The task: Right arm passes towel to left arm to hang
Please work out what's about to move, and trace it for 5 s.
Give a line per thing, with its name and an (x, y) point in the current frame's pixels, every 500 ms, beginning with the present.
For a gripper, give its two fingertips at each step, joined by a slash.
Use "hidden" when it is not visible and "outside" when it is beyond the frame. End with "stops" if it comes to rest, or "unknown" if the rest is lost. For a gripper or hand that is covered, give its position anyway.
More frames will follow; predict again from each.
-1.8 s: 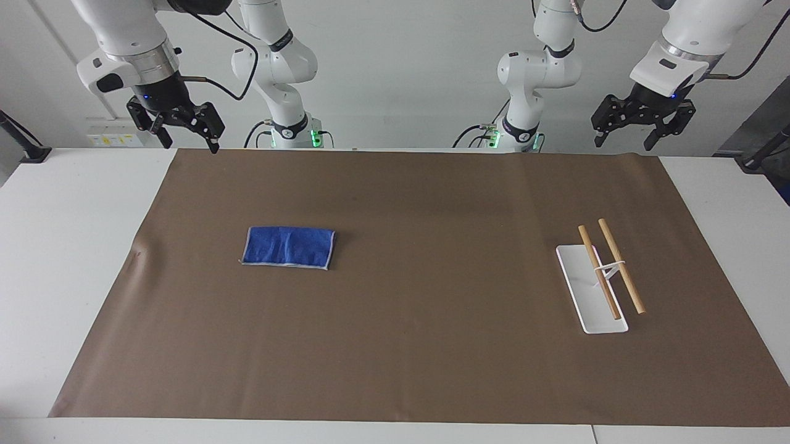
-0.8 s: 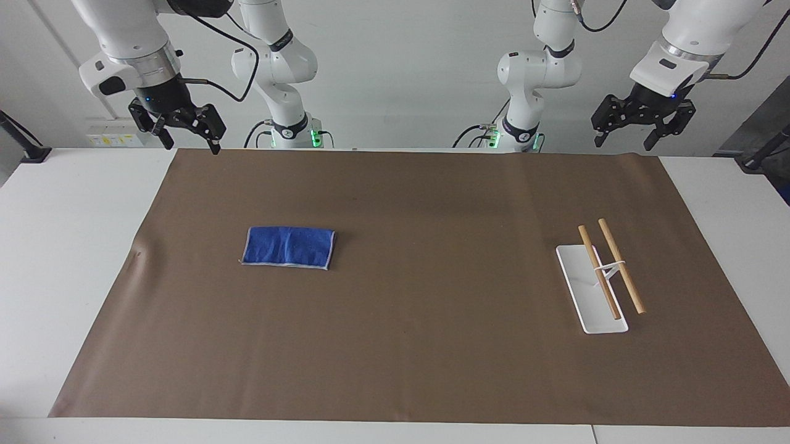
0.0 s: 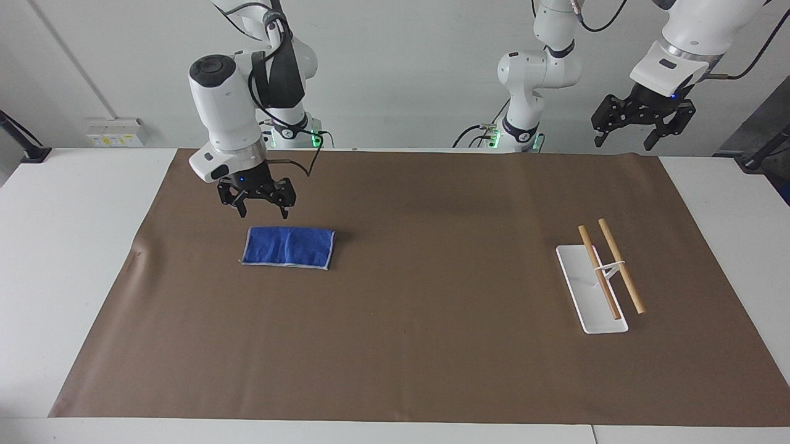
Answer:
blue towel: (289, 247) (289, 247) (289, 247) (289, 248) (292, 253) (314, 258) (352, 231) (391, 211) (434, 190) (441, 188) (446, 186)
robot's left gripper: (601, 144)/(647, 147) (601, 144)/(647, 147) (601, 144)/(647, 147) (601, 144)/(647, 147) (601, 144)/(647, 146) (601, 144)/(647, 146) (601, 144)/(647, 146) (600, 144)/(646, 146) (582, 150)/(625, 152) (526, 171)/(554, 166) (480, 176)/(490, 166)
robot's right gripper: (246, 215)/(284, 216) (263, 243)/(297, 244) (272, 254)/(303, 255) (277, 254)/(307, 255) (291, 258)/(296, 258) (313, 253)/(314, 252) (344, 233)/(345, 233) (378, 215)/(379, 214) (423, 195)/(423, 195) (434, 190)/(435, 189) (434, 192)/(435, 191)

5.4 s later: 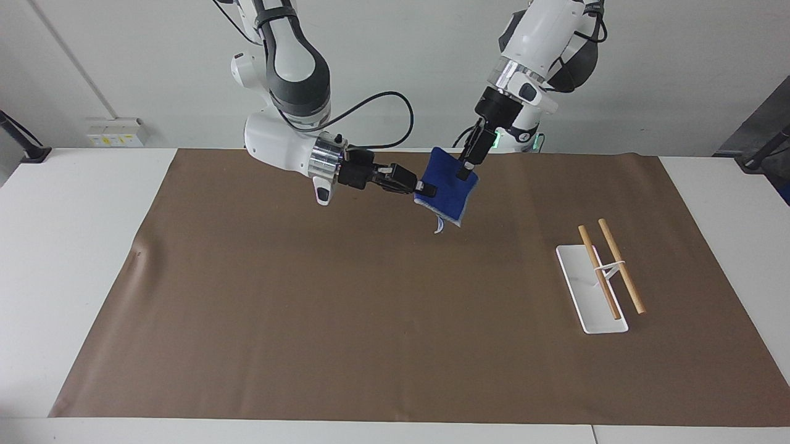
blue towel: (446, 186) (446, 186) (448, 186) (474, 210) (520, 244) (580, 273) (619, 280) (632, 278) (632, 278) (621, 281) (611, 284)
robot's left gripper: (462, 178)/(461, 167) (465, 193)/(457, 185) (470, 196)/(469, 195) (491, 206)/(491, 206) (536, 240)/(535, 239) (612, 274)/(611, 273) (662, 278)/(661, 277) (684, 273)/(683, 273) (685, 271)/(682, 270) (710, 271)/(670, 259) (702, 266)/(662, 252)
robot's right gripper: (434, 192)/(434, 192) (434, 193)/(434, 192) (433, 194)/(434, 194) (424, 205)/(429, 202) (371, 229)/(401, 221) (306, 243)/(344, 241) (240, 212)/(281, 216) (190, 171)/(233, 177) (167, 153)/(208, 160) (173, 151)/(214, 158) (177, 151)/(217, 158)

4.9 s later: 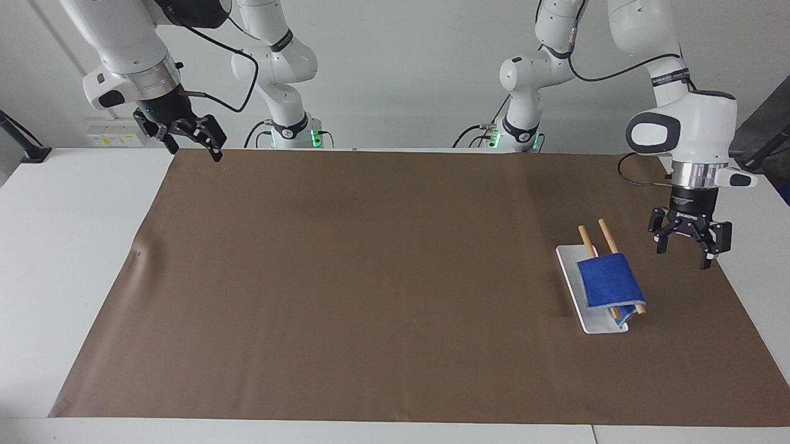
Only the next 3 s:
robot's left gripper: (708, 268)/(667, 254) (661, 254)/(633, 237) (589, 241)/(593, 223) (584, 215)/(622, 211) (599, 172)/(647, 175) (591, 154)/(637, 159) (593, 155)/(639, 159)

